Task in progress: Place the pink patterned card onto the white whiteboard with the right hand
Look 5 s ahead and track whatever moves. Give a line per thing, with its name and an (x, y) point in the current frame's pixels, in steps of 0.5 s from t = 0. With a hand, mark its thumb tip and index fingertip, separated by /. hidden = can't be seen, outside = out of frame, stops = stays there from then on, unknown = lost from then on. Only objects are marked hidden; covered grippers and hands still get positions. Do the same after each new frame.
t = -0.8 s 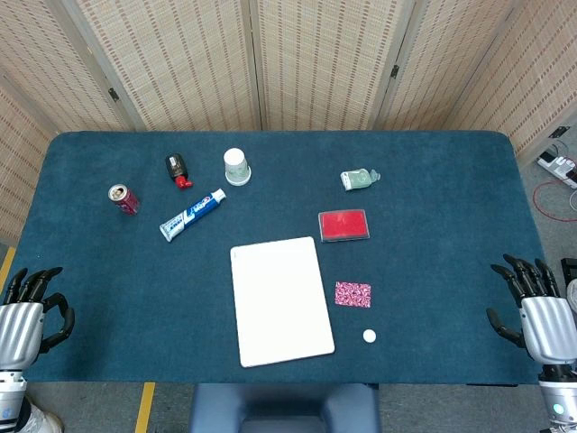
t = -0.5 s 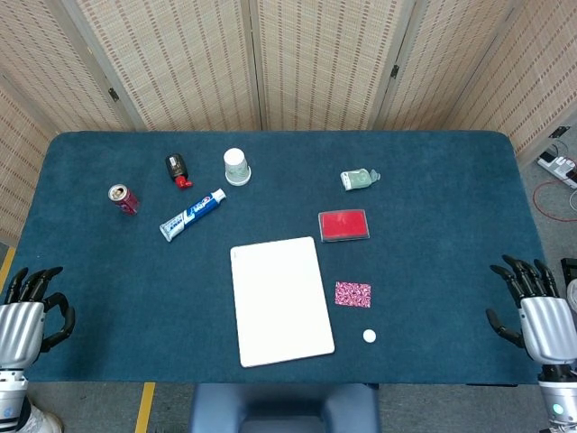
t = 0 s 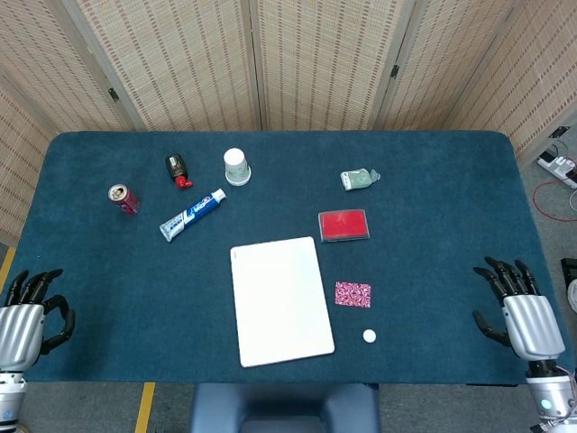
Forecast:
pink patterned card: (352, 294) (352, 294) (352, 294) (352, 294) (353, 294) (353, 295) (353, 296) (353, 298) (342, 297) (309, 295) (287, 295)
left robot hand: (71, 311)/(66, 315) (69, 313)/(63, 317) (68, 315)/(62, 318) (68, 315)/(62, 318) (67, 316)/(60, 319) (66, 316)/(60, 320) (65, 317)/(59, 321) (65, 318)/(58, 322) stops
right robot hand: (475, 312)/(473, 269) (425, 311)/(415, 271) (382, 312)/(368, 277) (365, 310)/(351, 277) (362, 311)/(349, 281) (362, 310)/(349, 281) (362, 310)/(349, 283) (362, 312)/(350, 284) (351, 311)/(339, 283) (322, 308)/(303, 277) (322, 311)/(296, 277)

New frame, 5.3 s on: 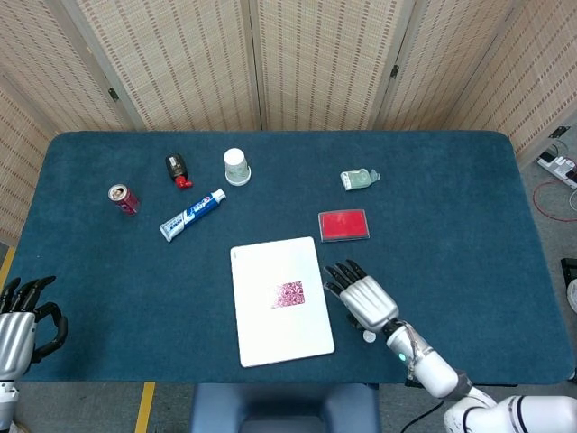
small white round magnet: (370, 336) (370, 336) (370, 336) (370, 336) (370, 336) (369, 336) (333, 308) (297, 298) (289, 296) stops
right robot hand: (349, 317)/(325, 287) (397, 341)/(376, 314) (386, 346)/(368, 322) (377, 343)/(364, 327) (375, 344)/(363, 329) (372, 343)/(362, 329) (337, 314)/(325, 300) (302, 306)/(287, 289) (295, 303)/(278, 283) (360, 291)/(345, 261) (399, 283)/(386, 248)

